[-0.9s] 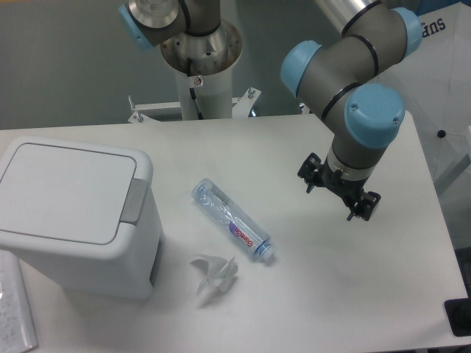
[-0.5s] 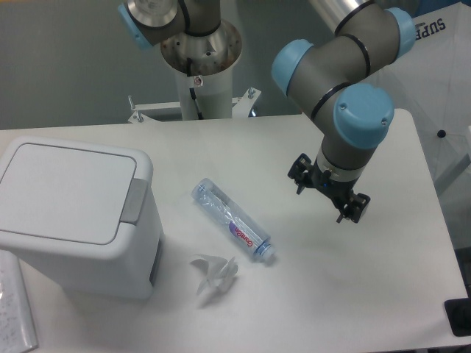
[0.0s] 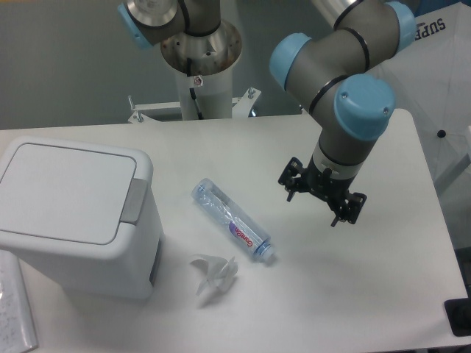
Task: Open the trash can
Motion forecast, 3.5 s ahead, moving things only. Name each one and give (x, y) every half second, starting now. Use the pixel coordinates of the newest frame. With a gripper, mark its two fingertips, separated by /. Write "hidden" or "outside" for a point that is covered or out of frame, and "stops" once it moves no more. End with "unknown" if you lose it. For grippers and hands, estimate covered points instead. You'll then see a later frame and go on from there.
white trash can lid: (65, 193) (65, 193) (65, 193) (65, 193) (64, 191) (63, 189) (28, 177) (9, 171)
gripper: (334, 223)/(294, 200) (330, 220)/(282, 206) (285, 227)/(229, 217) (228, 233)/(172, 216) (193, 234)/(139, 216) (188, 228)/(136, 210) (188, 227)/(134, 208) (269, 219)/(214, 206)

